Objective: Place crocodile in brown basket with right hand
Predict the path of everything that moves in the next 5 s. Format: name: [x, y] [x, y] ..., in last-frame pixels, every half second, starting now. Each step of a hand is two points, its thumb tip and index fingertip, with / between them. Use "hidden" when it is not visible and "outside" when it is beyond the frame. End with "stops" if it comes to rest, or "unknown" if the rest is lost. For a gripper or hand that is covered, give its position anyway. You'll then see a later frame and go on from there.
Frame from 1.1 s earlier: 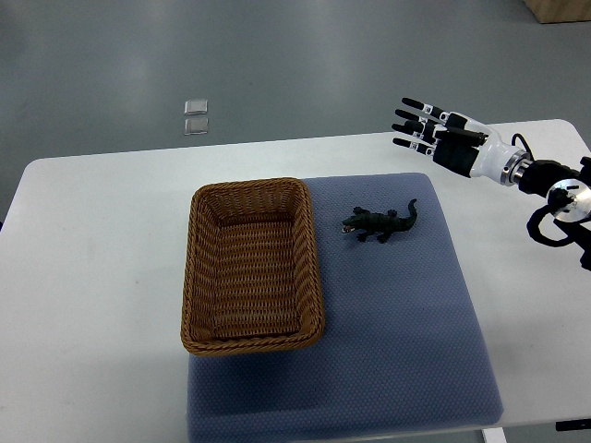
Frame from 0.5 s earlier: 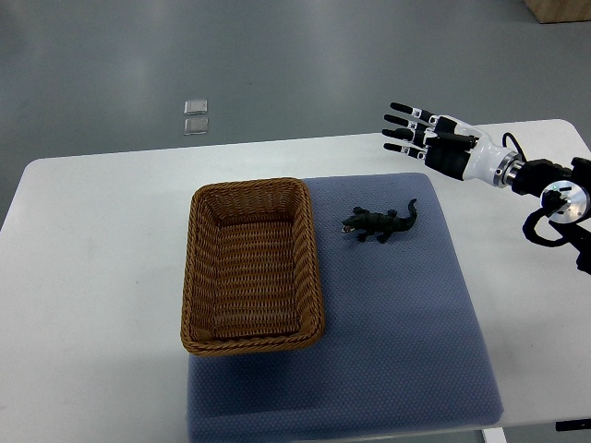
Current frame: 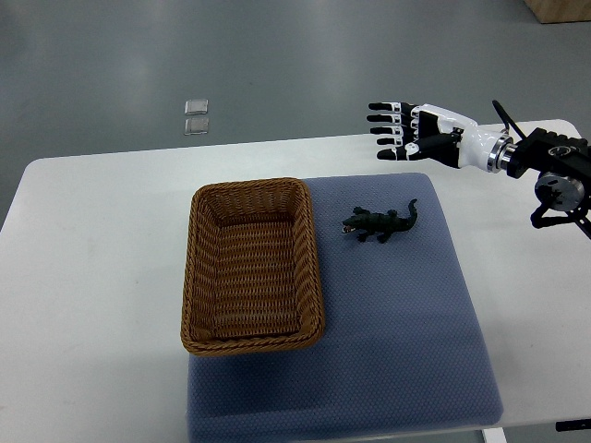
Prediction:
dark green toy crocodile: [380, 221] [380, 221] [380, 221] [380, 221] [379, 220] [376, 219] [373, 198] [340, 176] [271, 209] [247, 248] [253, 265]
right robot hand: [406, 151]/[369, 106] [378, 201]/[344, 145] [384, 228]/[330, 188] [375, 237]/[325, 197] [373, 240]/[333, 205] [371, 235]/[344, 213] [372, 215]/[341, 189] [342, 193]/[306, 169] [277, 225]/[234, 202] [254, 263]/[209, 244] [253, 270]/[191, 242]

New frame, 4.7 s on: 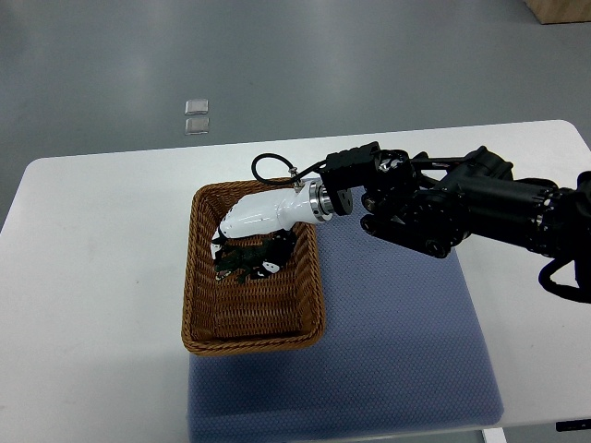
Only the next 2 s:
right robot hand: [260, 274]/[215, 256] [249, 267]/[175, 233] [306, 224]/[245, 191] [362, 181]/[315, 149] [418, 138]/[385, 107]

